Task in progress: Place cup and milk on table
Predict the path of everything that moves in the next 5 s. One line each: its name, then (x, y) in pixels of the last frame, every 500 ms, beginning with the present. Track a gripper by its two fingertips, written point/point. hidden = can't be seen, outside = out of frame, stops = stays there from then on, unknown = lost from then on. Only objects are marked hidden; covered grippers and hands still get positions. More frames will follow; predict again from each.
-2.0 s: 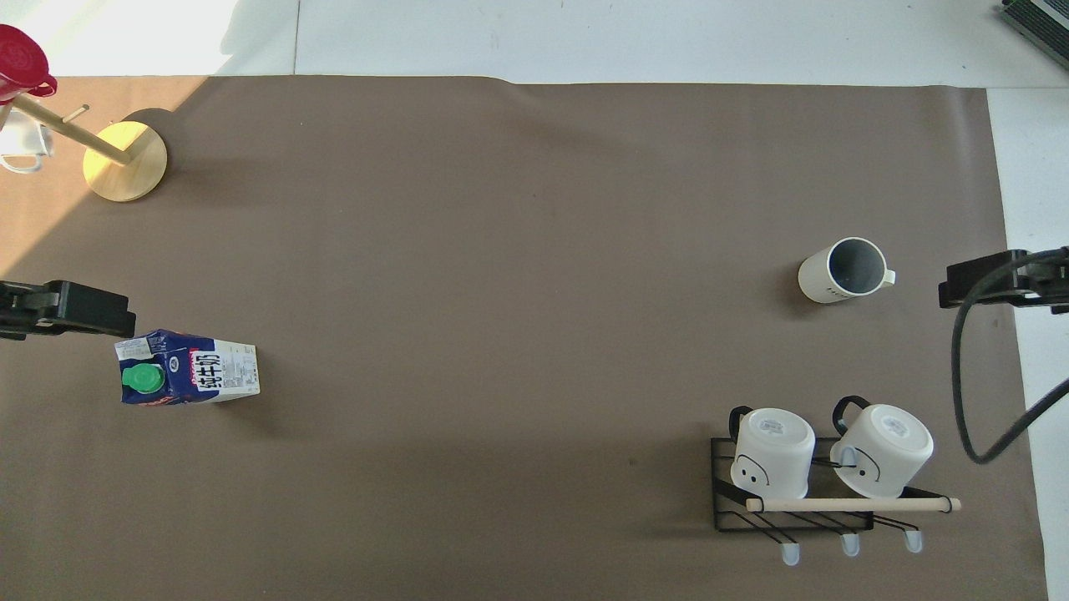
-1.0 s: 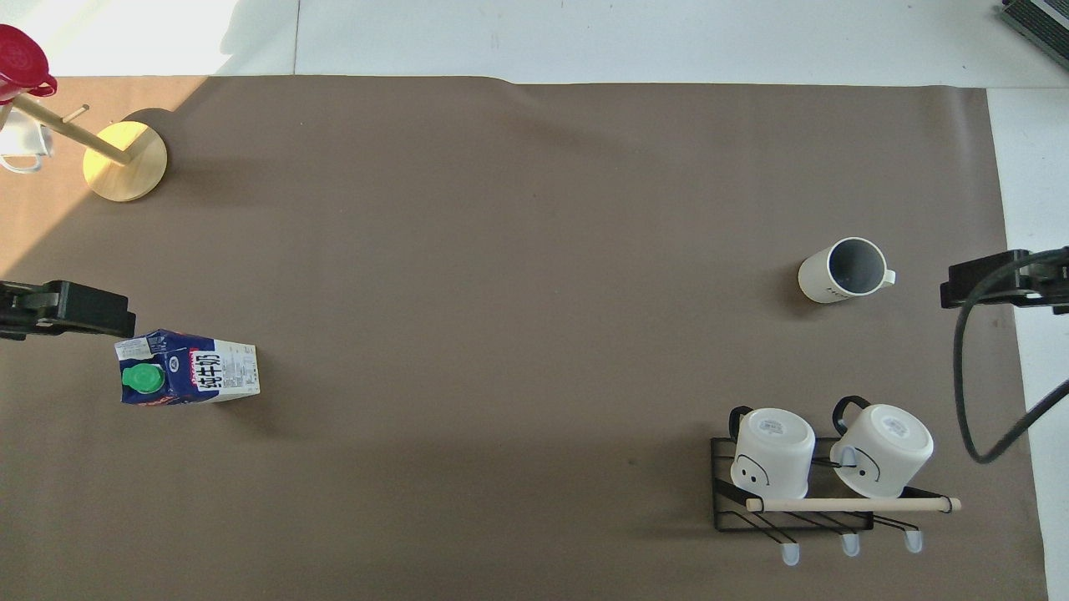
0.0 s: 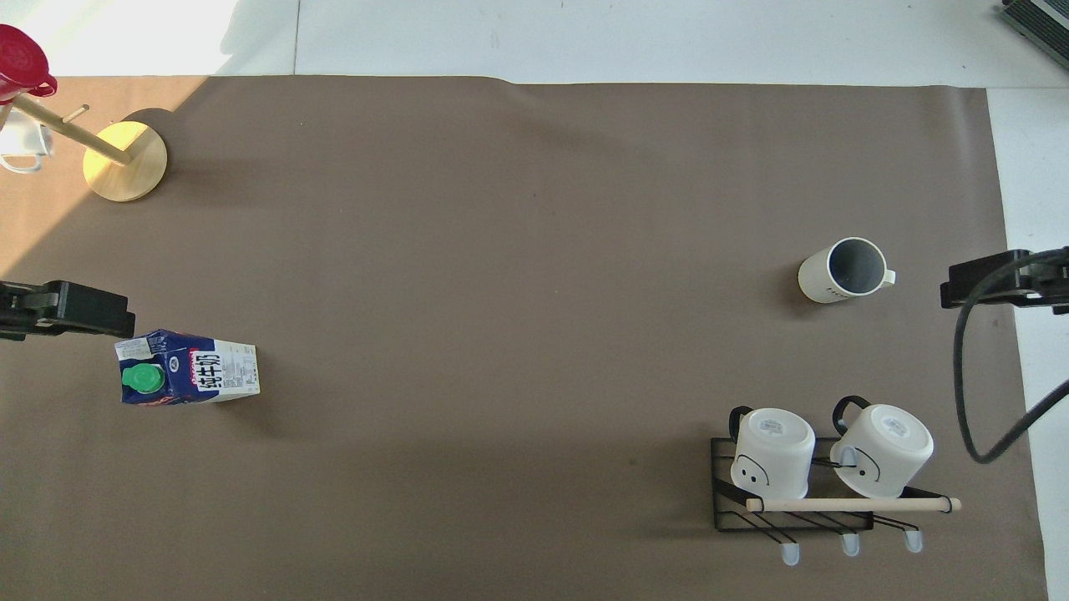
robot's left gripper: (120, 323)/(17, 327) (120, 323)/(17, 327) (114, 324)/(10, 328) (111, 329)/(8, 334) (114, 363)/(12, 370) (83, 380)/outside (71, 376)/outside (87, 388)/outside (96, 394)/(1, 410) (109, 389)/(14, 402) (121, 369)/(29, 380)
robot's right gripper: (1056, 301)/(951, 295) (1056, 301)/(951, 295) (1056, 301)/(951, 295) (1056, 301)/(951, 295) (1059, 301)/(954, 295) (1062, 281)/(958, 274) (1063, 278)/(960, 269) (1031, 262)/(934, 254) (997, 261)/(907, 254) stops

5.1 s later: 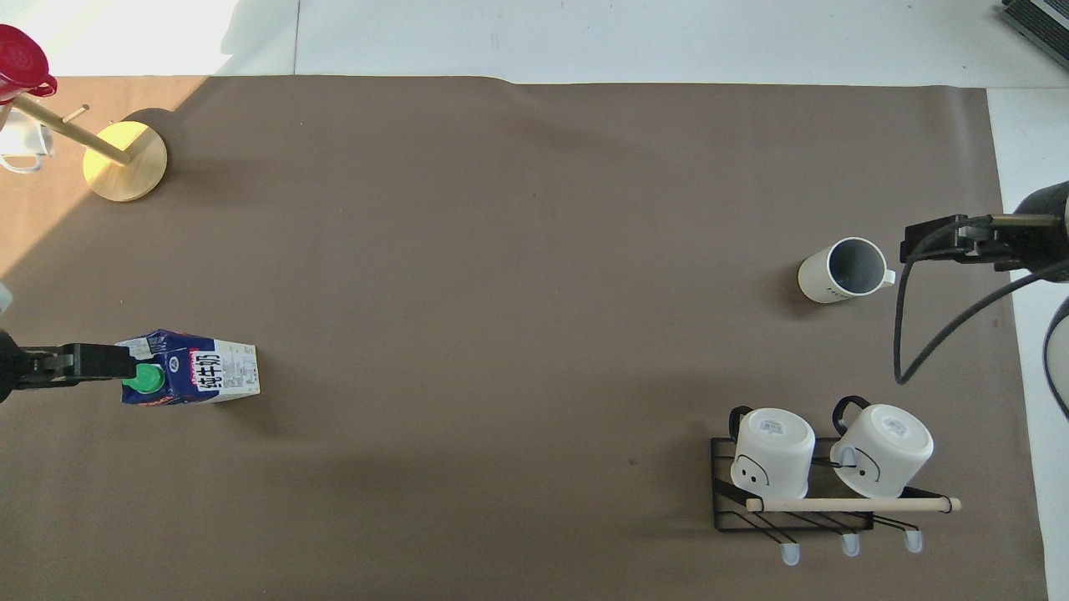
robot's left gripper: (122, 365)/(30, 377) (133, 362)/(41, 371) (135, 363)/(44, 372) (148, 359)/(62, 363) (156, 368)/(74, 367) (167, 364)/(88, 363) (174, 365)/(97, 364) (181, 368)/(106, 366) (185, 371)/(114, 369) (177, 370)/(128, 369) (165, 360)/(119, 358)
robot's right gripper: (998, 259)/(908, 252) (1002, 243)/(912, 235) (999, 239)/(911, 231) (943, 235)/(870, 225) (903, 251)/(837, 244) (861, 271)/(808, 265) (845, 275)/(816, 272) (825, 276)/(822, 276) (796, 273)/(794, 274) (688, 283)/(685, 284) (591, 316)/(588, 316)

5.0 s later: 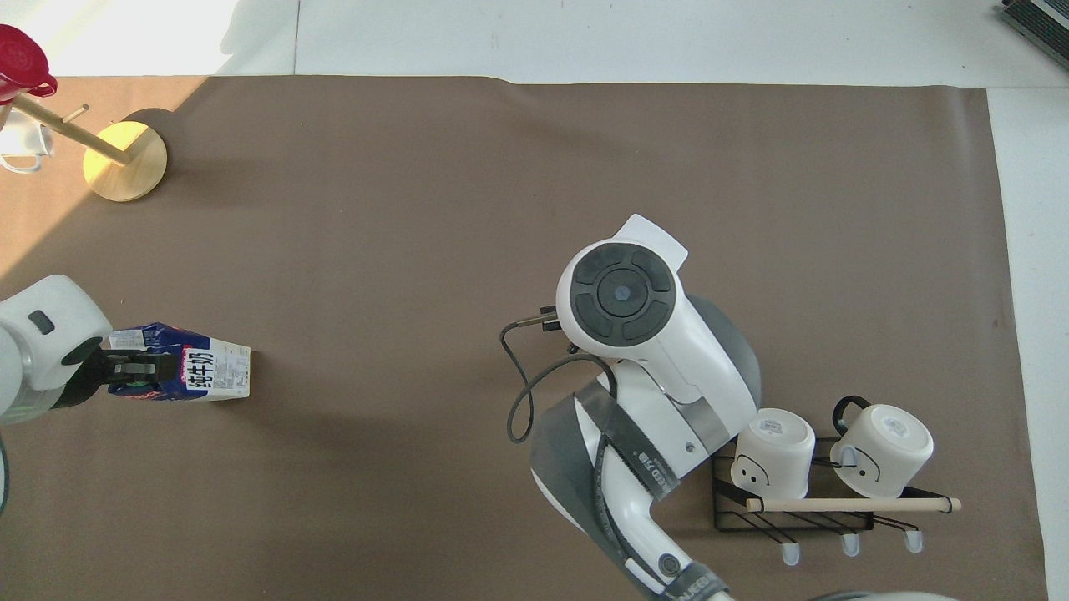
blue milk carton: (179, 364) (168, 360) (162, 358) (176, 357) (247, 361) (331, 366) (386, 372) (409, 377) (419, 381) (426, 386) (428, 387)
robot's left gripper: (166, 361)/(121, 360) (154, 357)/(109, 356) (144, 351)/(98, 350) (163, 352)/(116, 353) (230, 353)/(184, 357) (332, 364)/(289, 371) (386, 361)/(345, 368) (402, 373)/(363, 380) (411, 377)/(372, 383) (424, 379)/(380, 386) (441, 380)/(370, 391)
robot's right gripper: (598, 313)/(595, 313) (534, 333)/(531, 333) (512, 358)/(510, 358) (520, 373)/(489, 374) (577, 330)/(505, 327) (751, 264)/(671, 251) (905, 252)/(817, 244) (934, 276)/(844, 270) (946, 284)/(856, 277) (954, 290)/(863, 283) (954, 289)/(863, 282)

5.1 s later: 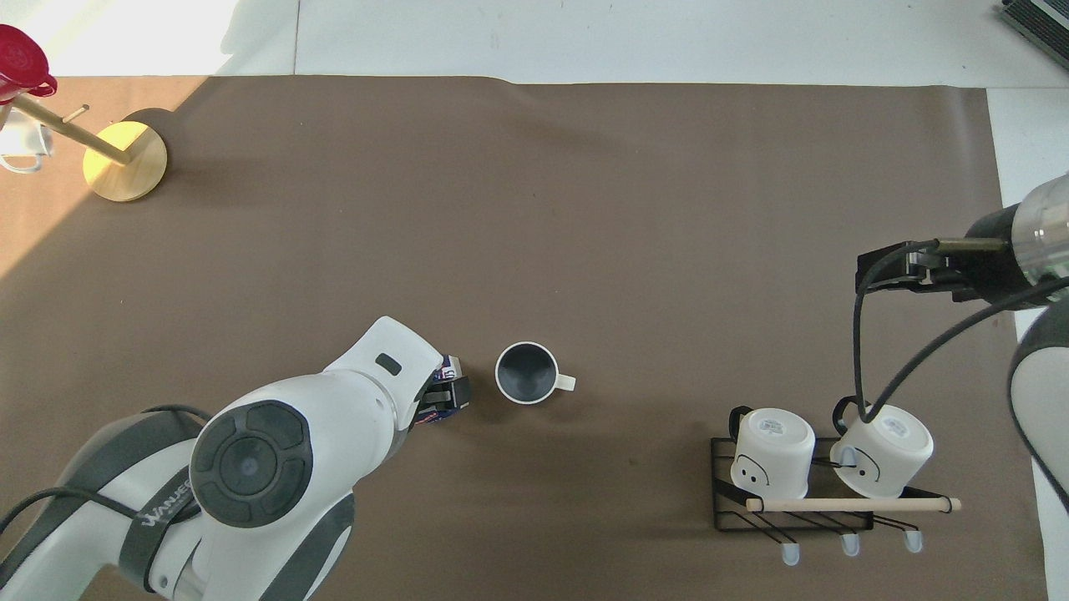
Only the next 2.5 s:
robot's left gripper: (445, 383)/(373, 394) (430, 383)/(347, 397) (270, 349)/(175, 364) (152, 331)/(48, 341) (138, 327)/(34, 336) (136, 326)/(32, 336)

